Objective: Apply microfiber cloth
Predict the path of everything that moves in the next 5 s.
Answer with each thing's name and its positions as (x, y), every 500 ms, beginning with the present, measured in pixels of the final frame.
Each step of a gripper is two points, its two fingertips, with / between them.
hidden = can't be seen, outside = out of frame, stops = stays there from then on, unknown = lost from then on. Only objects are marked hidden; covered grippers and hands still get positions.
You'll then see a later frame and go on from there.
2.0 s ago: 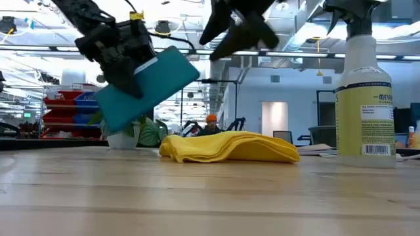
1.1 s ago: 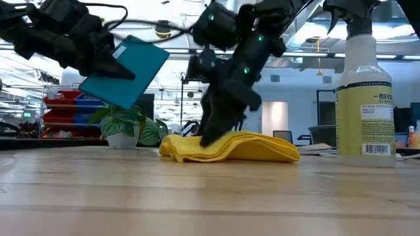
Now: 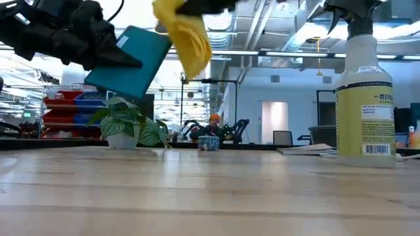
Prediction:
teal tablet: (128, 62) (147, 65) (154, 69) (156, 73) (155, 71) (157, 56) (160, 39) (161, 39) (163, 39) (163, 38) (156, 55)
yellow microfiber cloth: (184, 31) (174, 44) (182, 58) (187, 51) (190, 58) (195, 75) (194, 83) (173, 71) (177, 71) (176, 69) (201, 64)
left gripper: (142, 65)/(138, 64) (166, 64)/(161, 65) (170, 68)/(165, 69) (172, 73)/(166, 73) (172, 70)/(167, 71) (173, 56)/(168, 57) (174, 40)/(169, 42) (175, 40)/(170, 42) (177, 39)/(172, 41) (177, 38)/(171, 40) (171, 58)/(166, 59)
right gripper: (176, 12)/(178, 11) (156, 32)/(159, 30) (157, 44)/(160, 41) (164, 38)/(166, 35) (169, 45)/(172, 42) (173, 63)/(176, 59) (174, 70)/(176, 65) (152, 55)/(156, 52) (155, 54)/(158, 51) (155, 52)/(159, 48) (180, 50)/(183, 47)

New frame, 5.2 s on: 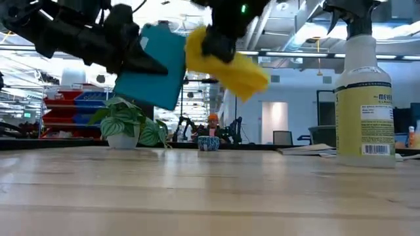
teal tablet: (152, 67) (154, 62) (153, 65) (151, 68) (153, 66) (155, 62) (157, 58) (157, 56) (158, 56) (160, 51) (163, 48)
yellow microfiber cloth: (224, 64) (181, 47) (177, 47) (182, 53) (197, 60) (212, 69) (222, 63) (222, 42) (212, 40) (201, 69) (187, 86)
left gripper: (168, 72)/(163, 72) (170, 64)/(165, 65) (170, 65)/(165, 66) (169, 68)/(164, 69) (169, 67)/(164, 67) (169, 64)/(164, 65) (171, 62)/(166, 62) (173, 60)/(168, 60) (174, 59)/(168, 60) (175, 52)/(170, 53) (178, 49)/(173, 50)
right gripper: (202, 54)/(205, 50) (159, 35)/(162, 32) (154, 37)/(158, 34) (160, 43)/(163, 40) (176, 48)/(179, 45) (193, 53)/(196, 50) (202, 46)/(205, 42) (199, 24)/(202, 21) (193, 23)/(196, 20) (189, 56)/(191, 52) (176, 69)/(179, 65)

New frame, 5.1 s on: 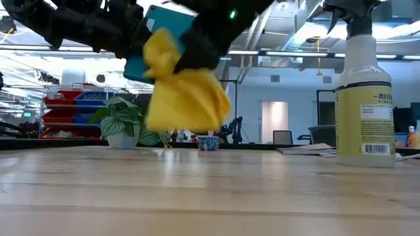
yellow microfiber cloth: (184, 89) (167, 87) (201, 74) (220, 27) (200, 20) (181, 30) (186, 47) (209, 57) (247, 119) (248, 138) (247, 143)
left gripper: (178, 48)/(173, 49) (178, 43)/(173, 45) (178, 45)/(172, 47) (176, 53)/(170, 54) (175, 55)/(170, 56) stops
right gripper: (174, 72)/(177, 68) (156, 68)/(159, 64) (184, 49)/(187, 45) outside outside (162, 9)/(165, 6) (165, 31)/(168, 28) (189, 47)/(193, 44) (223, 106)/(226, 103) (225, 131)/(227, 127) (215, 117)/(217, 111)

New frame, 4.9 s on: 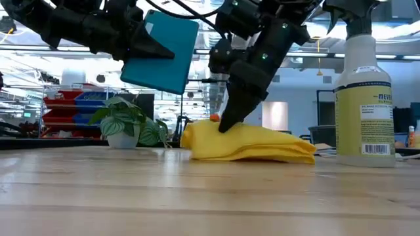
spray bottle of cleaner: (364, 87) (364, 87) (364, 87) (364, 87) (353, 86) (341, 86) (334, 86) (326, 86) (345, 84) (361, 82) (344, 76)
right gripper: (220, 132)/(222, 127) (195, 55)/(199, 49) outside (374, 52)/(361, 31) (358, 47)/(346, 28) (339, 40)/(331, 26) (326, 36)/(322, 26) (313, 37)/(314, 29) (323, 33)/(325, 27) (335, 28)/(337, 23) (338, 26)/(331, 19)

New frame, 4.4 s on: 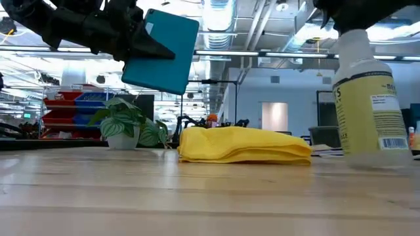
teal tablet: (161, 52) (160, 52) (160, 51) (160, 51) (160, 51) (161, 49) (170, 45) (197, 60) (205, 65) stops
spray bottle of cleaner: (365, 83) (347, 77) (329, 72) (322, 69) (322, 69) (328, 63) (332, 44) (335, 60) (335, 62) stops
left gripper: (175, 56)/(170, 57) (175, 56)/(170, 57) (175, 56)/(170, 56) (175, 56)/(170, 56) (175, 56)/(170, 56) (175, 54)/(170, 55) (185, 50)/(179, 51) (210, 67)/(205, 68) (219, 73)/(213, 73) stops
right gripper: (335, 29)/(338, 24) (337, 27)/(332, 20) (340, 24)/(327, 16) (350, 12)/(331, 4) outside outside outside outside outside outside outside

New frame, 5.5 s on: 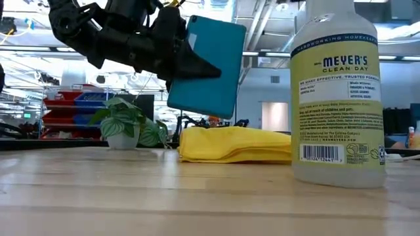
teal tablet: (207, 67) (214, 57) (222, 48) (225, 35) (212, 20) (207, 14) stops
spray bottle of cleaner: (335, 63) (329, 63) (322, 62) (315, 62) (304, 63) (297, 65) (293, 69) (287, 71) (282, 70) (286, 65) (297, 51)
left gripper: (221, 74)/(215, 74) (227, 66)/(221, 67) (233, 59)/(227, 59) (237, 48)/(231, 48) (228, 33)/(221, 35) (224, 28)/(218, 29) stops

